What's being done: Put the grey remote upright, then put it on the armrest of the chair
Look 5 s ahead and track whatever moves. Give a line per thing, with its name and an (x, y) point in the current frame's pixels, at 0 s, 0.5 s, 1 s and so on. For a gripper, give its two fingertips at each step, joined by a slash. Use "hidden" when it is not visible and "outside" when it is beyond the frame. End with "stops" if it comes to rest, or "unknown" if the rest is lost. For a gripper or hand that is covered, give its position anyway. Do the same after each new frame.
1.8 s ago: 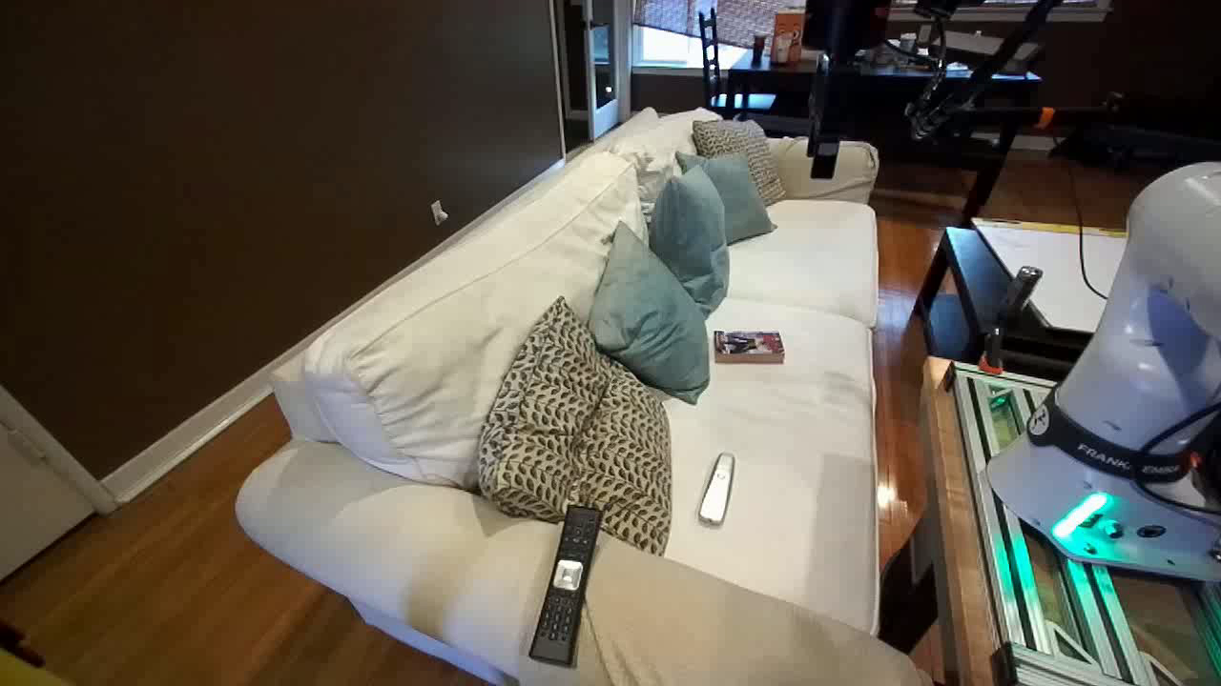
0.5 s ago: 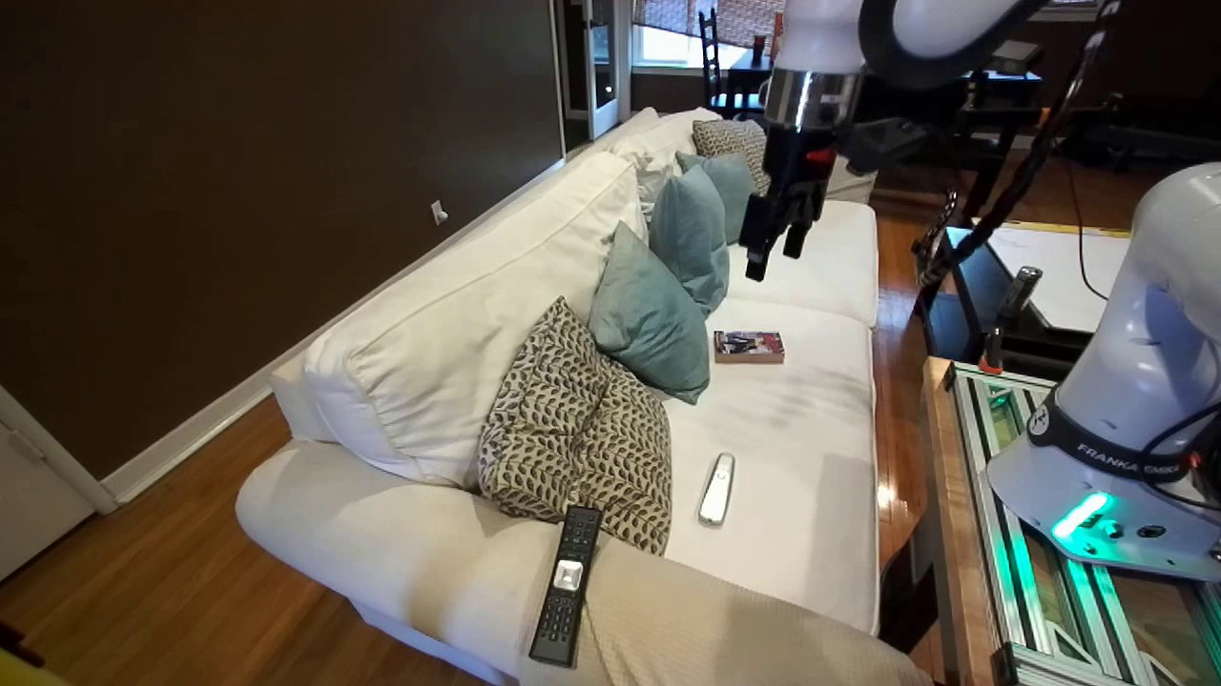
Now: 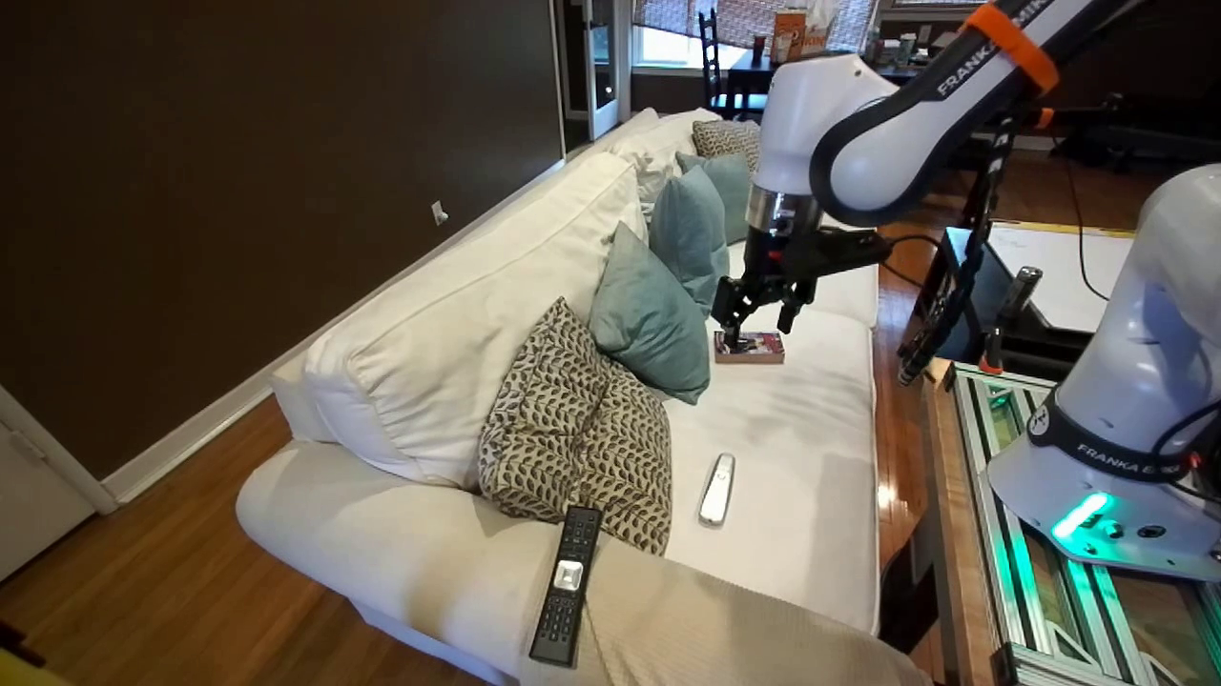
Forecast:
gripper: (780, 329)/(732, 345) (779, 353)/(727, 366) (772, 357)/(718, 364) (742, 394)/(689, 390) (716, 447)/(665, 438) (733, 469)/(684, 460) (728, 465)/(679, 457) (716, 492)/(667, 487) (734, 514)/(686, 509) (740, 516)/(693, 509) (733, 511)/(705, 506)

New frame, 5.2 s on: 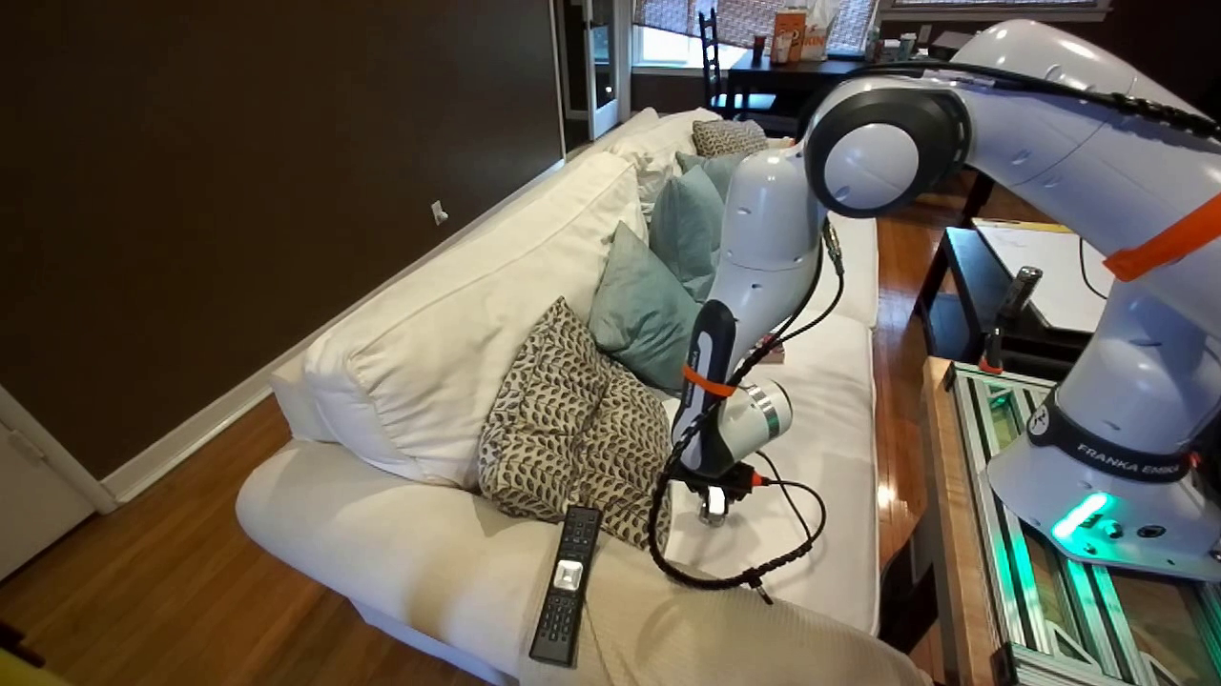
gripper: (727, 509)/(709, 506) (724, 509)/(704, 505) (730, 508)/(686, 501) (721, 516)/(687, 512) (717, 516)/(691, 512) (704, 502)/(677, 499) (718, 491)/(691, 485) (740, 492)/(713, 484) (747, 481)/(720, 470) (748, 458)/(722, 447) (756, 461)/(729, 454)

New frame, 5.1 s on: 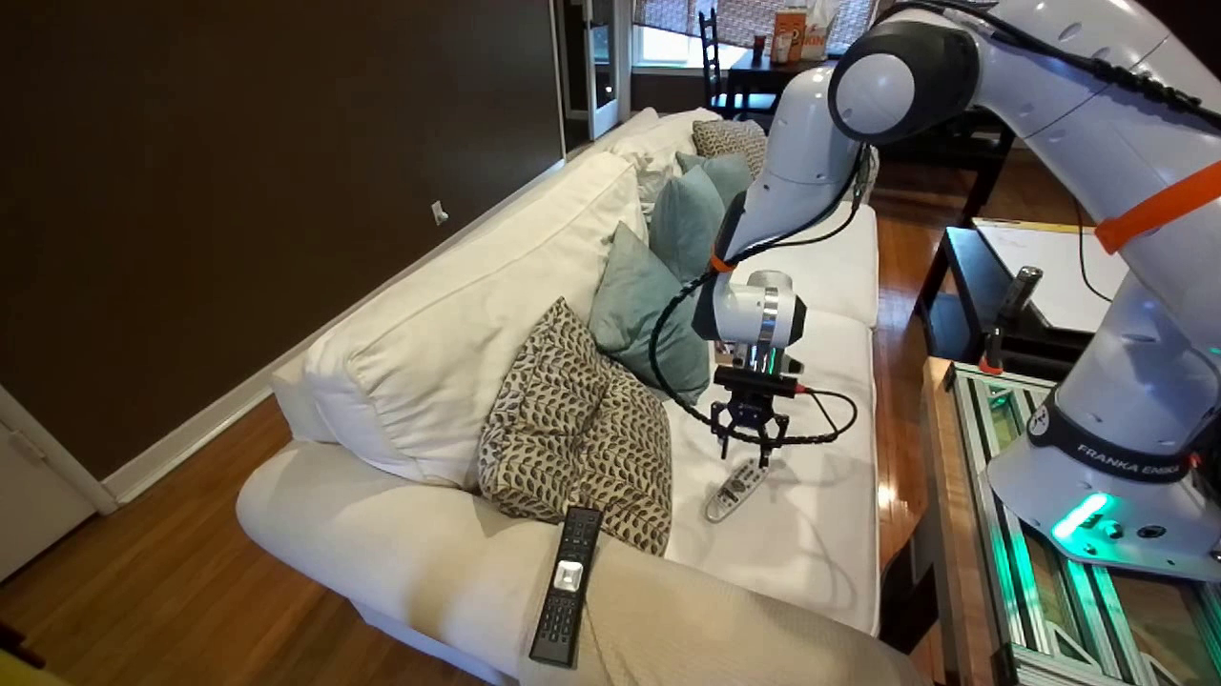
grey remote: (736, 490) (736, 490) (736, 490) (736, 490) (736, 490) (736, 490) (736, 490) (732, 493) (717, 507) (724, 513) (719, 519)
gripper: (760, 466)/(727, 458) (767, 473)/(721, 466) (765, 483)/(719, 475) (765, 480)/(719, 473) (759, 473)/(714, 465) (753, 492)/(708, 484) (756, 495)/(713, 485) (747, 497)/(723, 490) (732, 509)/(706, 504) (732, 525)/(703, 521) (739, 530)/(707, 522)

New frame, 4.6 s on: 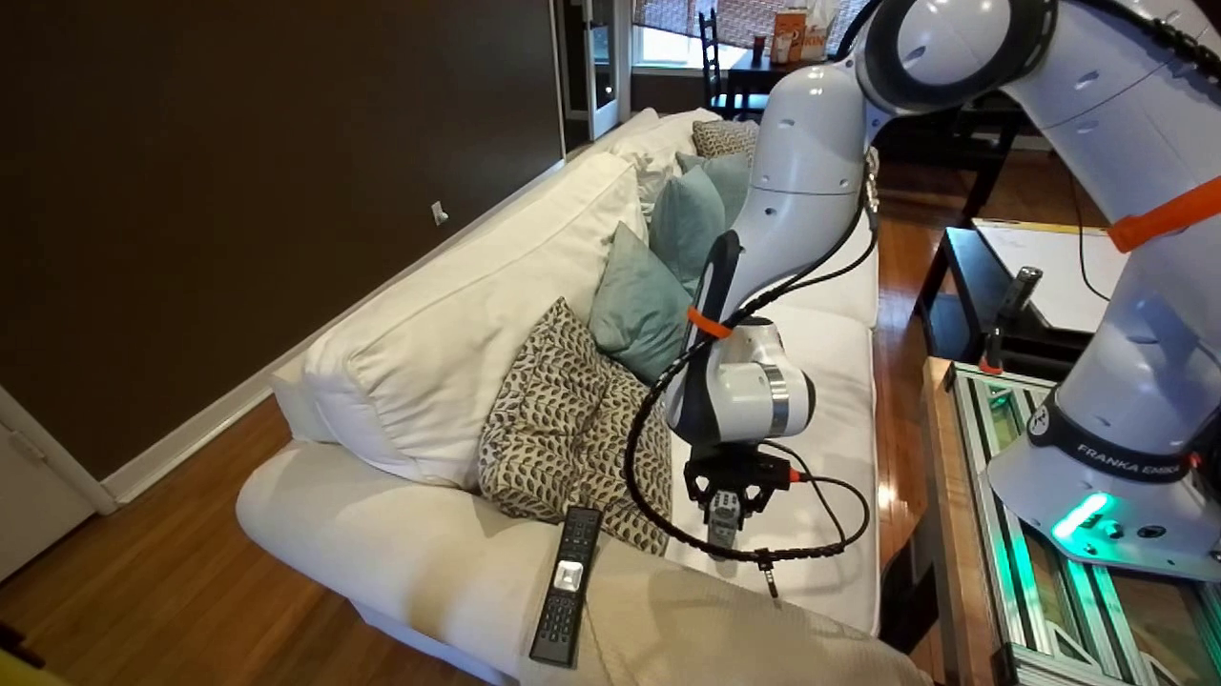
grey remote: (725, 514) (718, 520) (720, 528) (724, 539) (717, 558) (688, 566) (666, 578) (656, 594) (642, 603) (636, 606) (632, 608)
gripper: (737, 525)/(708, 521) (734, 529)/(702, 521) (730, 525)/(698, 516) (739, 543)/(706, 535) (739, 555)/(704, 547) (704, 553)/(669, 544) (686, 573)/(649, 566) (674, 590)/(636, 584) (661, 604)/(623, 599) (660, 608)/(600, 601) (665, 616)/(594, 610)

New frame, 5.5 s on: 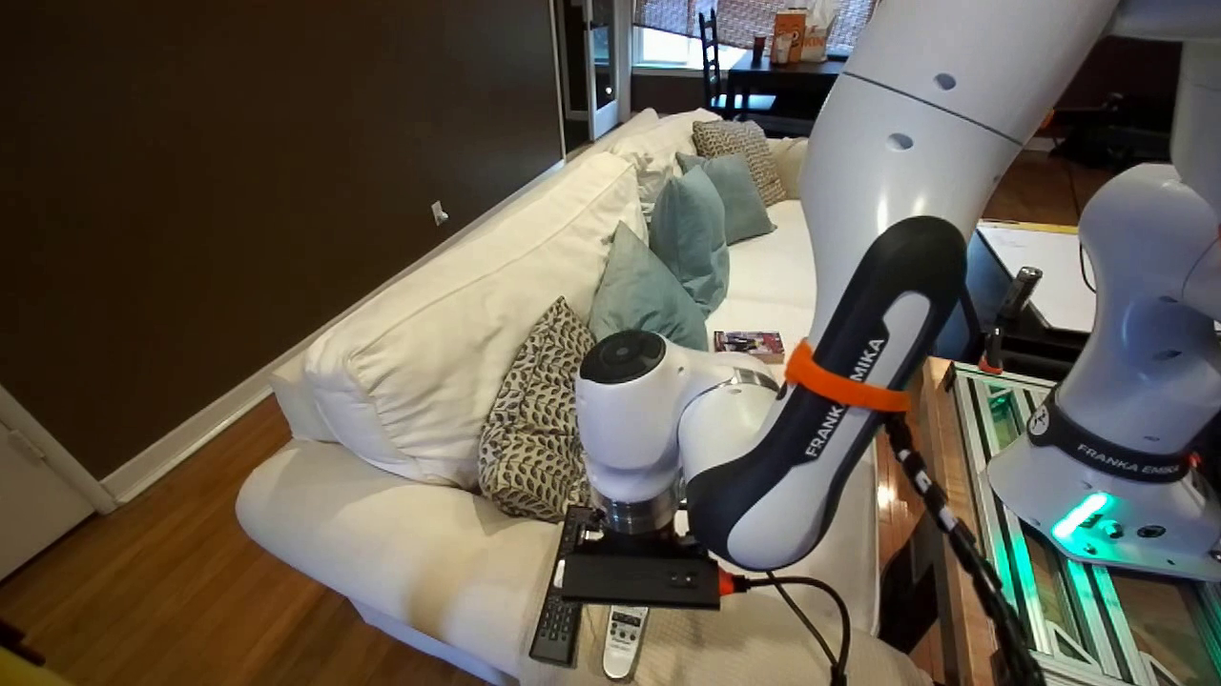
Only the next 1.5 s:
gripper: (681, 589)/(608, 587) (714, 539)/(642, 542) (728, 479)/(661, 491) (734, 447)/(673, 464)

